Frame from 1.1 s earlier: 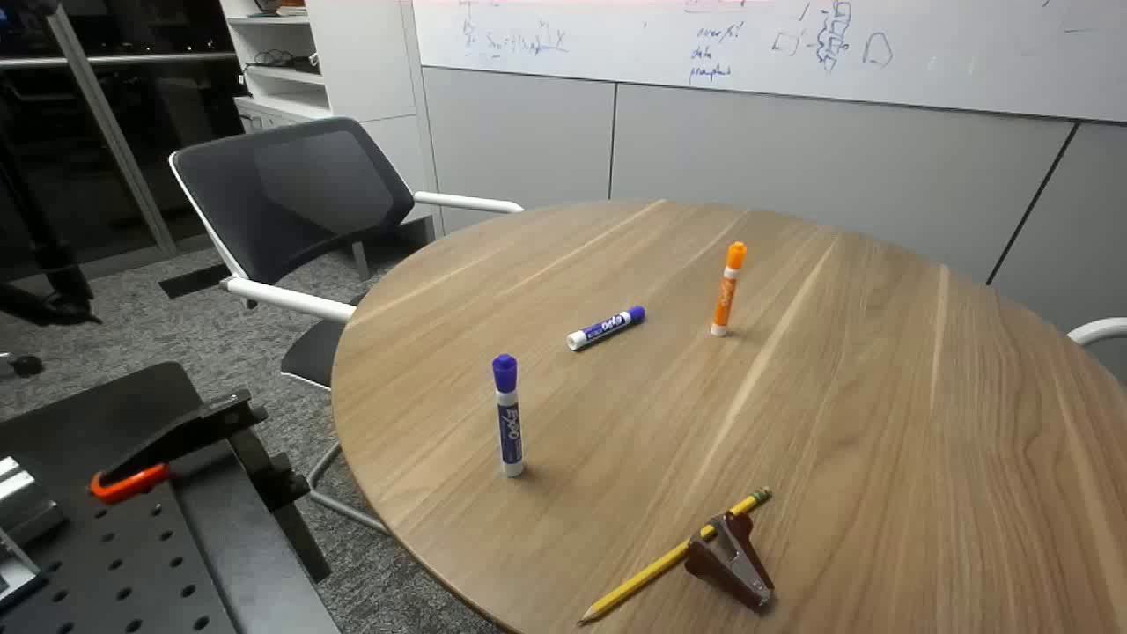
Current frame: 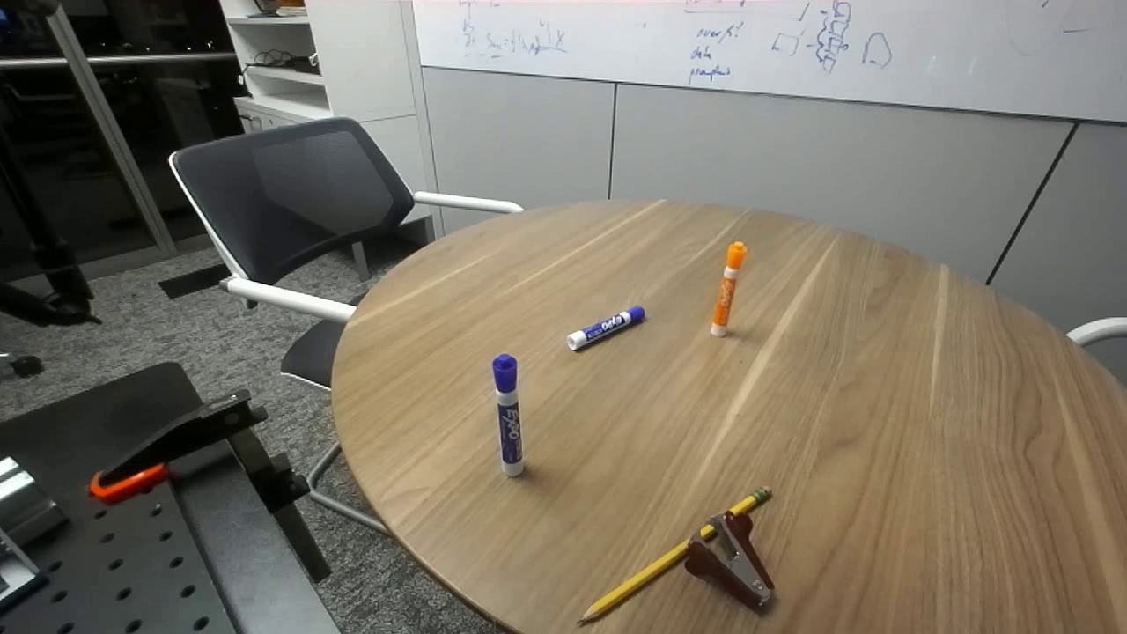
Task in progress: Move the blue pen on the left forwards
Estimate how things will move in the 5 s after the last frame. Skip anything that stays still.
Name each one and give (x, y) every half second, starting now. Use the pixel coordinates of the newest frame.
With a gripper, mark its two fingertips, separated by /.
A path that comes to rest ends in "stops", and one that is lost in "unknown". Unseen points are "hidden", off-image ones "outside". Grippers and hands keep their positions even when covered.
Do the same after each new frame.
blue Expo marker: (606, 328) (606, 328) (606, 328) (606, 328) (606, 328) (606, 328) (603, 325) (581, 307) (490, 262) (407, 291) (407, 366)
gripper: outside (568, 90)/(480, 45) (605, 239)/(542, 197) (625, 273)/(576, 238) (627, 321)/(585, 287) (618, 349)/(584, 317) (609, 340)/(596, 328) (589, 316)/(581, 309) (490, 265)/(480, 260) (409, 301)/(398, 295) (415, 382)/(403, 374)

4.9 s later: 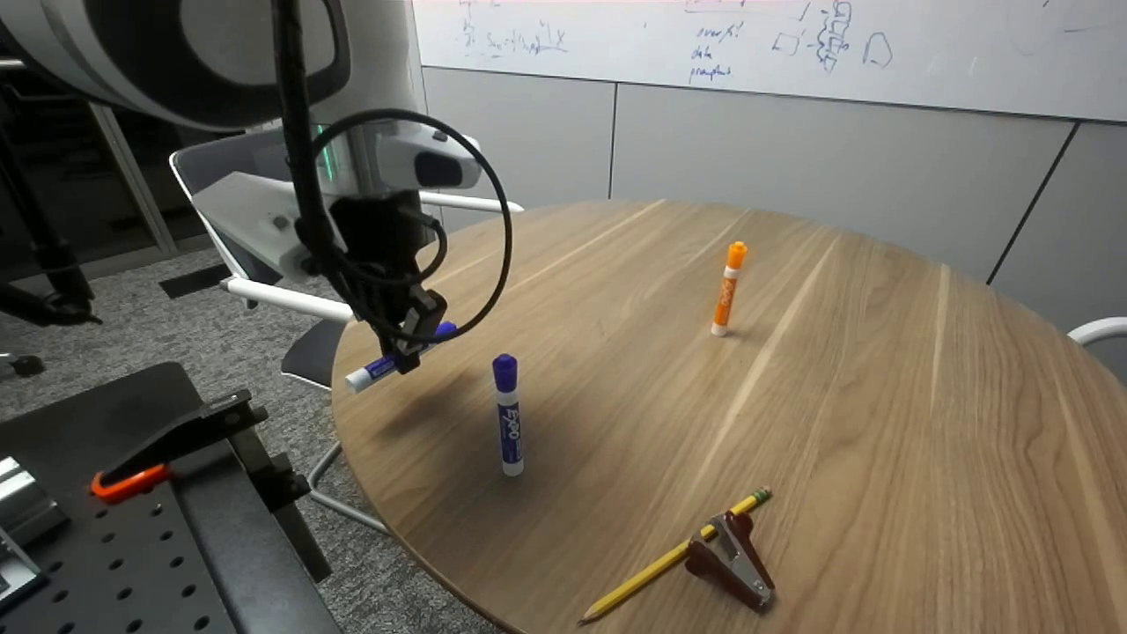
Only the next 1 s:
blue Expo marker: (402, 356) (421, 395) (423, 398)
gripper: (408, 367)/(397, 359) (428, 406)/(416, 399) (416, 395)/(384, 376)

